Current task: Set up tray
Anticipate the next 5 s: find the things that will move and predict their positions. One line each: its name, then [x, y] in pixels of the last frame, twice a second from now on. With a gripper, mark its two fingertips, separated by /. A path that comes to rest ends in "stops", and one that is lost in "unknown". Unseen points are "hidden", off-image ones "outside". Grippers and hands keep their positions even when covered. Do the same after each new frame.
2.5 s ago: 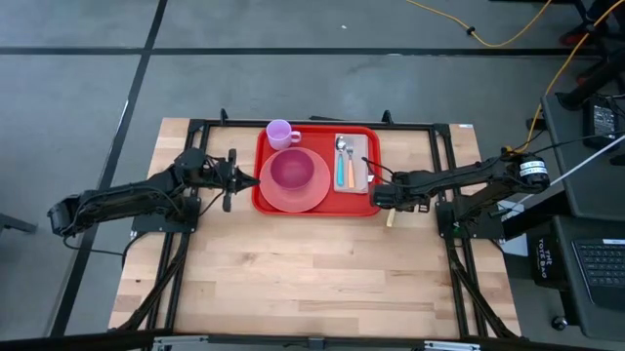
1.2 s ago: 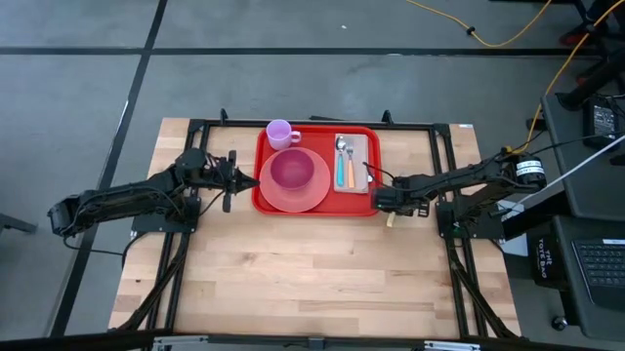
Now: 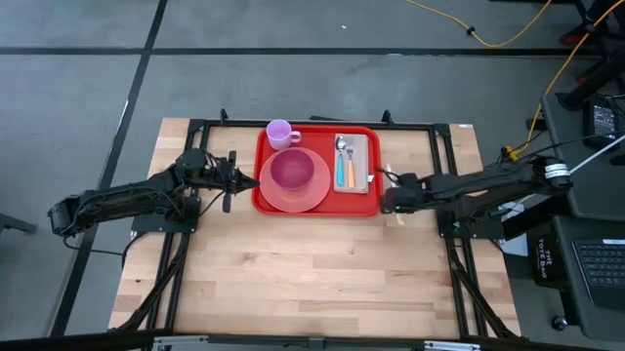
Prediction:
knife with pale yellow handle: [394, 194] [363, 184] [360, 183] [359, 179] [356, 172] [355, 159] [355, 152] [358, 163] stops
robot's right gripper: [396, 204]/[399, 204] [370, 200]/[373, 198] [363, 192]/[365, 189] [360, 192]/[362, 189] [353, 184]/[355, 182] [352, 167]/[355, 167] [357, 165]/[360, 164] [359, 172]/[363, 171] stops

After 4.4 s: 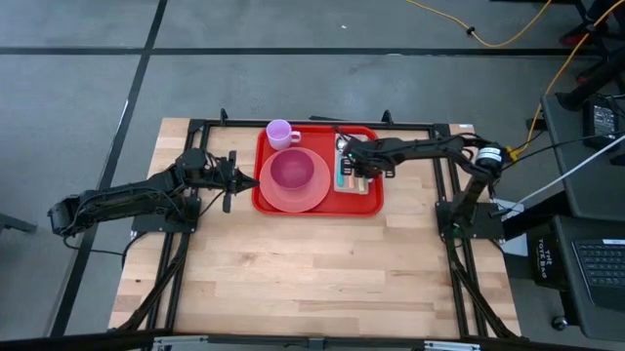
robot's left gripper: [260, 184]/[260, 184] [260, 184]/[260, 184] [260, 184]/[260, 184] [260, 184]/[260, 184] [260, 184]/[260, 184] [260, 182]/[260, 182] [251, 179]/[251, 179] [246, 183]/[246, 183] [248, 189]/[248, 189] [249, 193]/[249, 193] [250, 188]/[250, 188]
robot's right gripper: [360, 173]/[363, 174] [358, 174]/[363, 174] [356, 173]/[362, 173] [363, 170]/[369, 170] [357, 149]/[363, 147] [346, 157]/[347, 156] [350, 179]/[351, 179] [365, 184]/[365, 184] [371, 187]/[372, 187] stops

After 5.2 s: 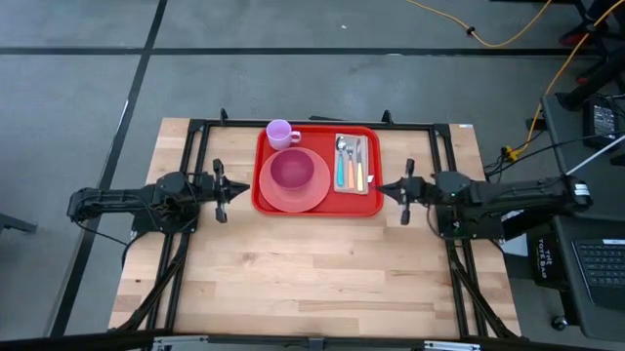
robot's right gripper: [375, 189]/[375, 188] [392, 192]/[392, 191] [390, 205]/[390, 205] [389, 207]/[389, 207] [389, 208]/[389, 207] [390, 206]/[390, 205] stops

